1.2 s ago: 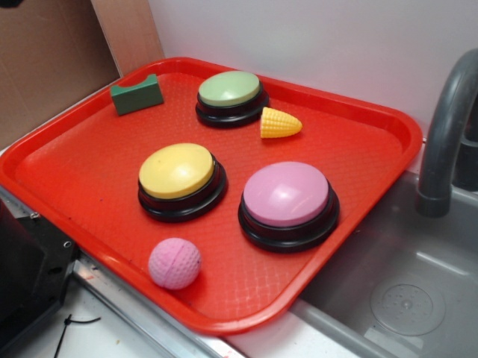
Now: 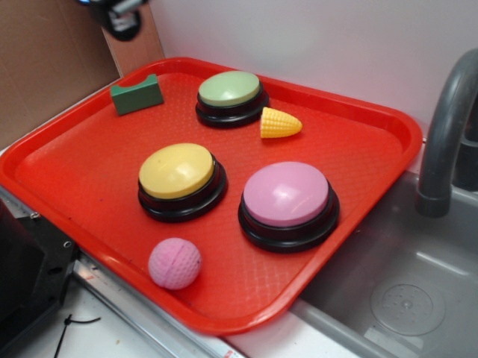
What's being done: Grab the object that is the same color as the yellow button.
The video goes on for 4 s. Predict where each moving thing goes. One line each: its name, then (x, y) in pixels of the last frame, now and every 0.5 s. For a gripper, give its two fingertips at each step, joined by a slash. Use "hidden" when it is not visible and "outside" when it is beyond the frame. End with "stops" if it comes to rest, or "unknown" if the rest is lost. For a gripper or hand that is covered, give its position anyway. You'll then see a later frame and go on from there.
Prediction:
yellow toy corn: (279, 123) (279, 123) (279, 123) (279, 123) (280, 125) (279, 128) (273, 128) (194, 53) (137, 20)
robot's right gripper: (107, 9)/(138, 34) (224, 37)/(245, 71) (268, 80)/(279, 117) (280, 103)/(288, 139) (286, 111)/(295, 146) (292, 124)/(299, 149) (282, 122)/(289, 145) (212, 56)/(228, 73) (130, 21)/(156, 32)

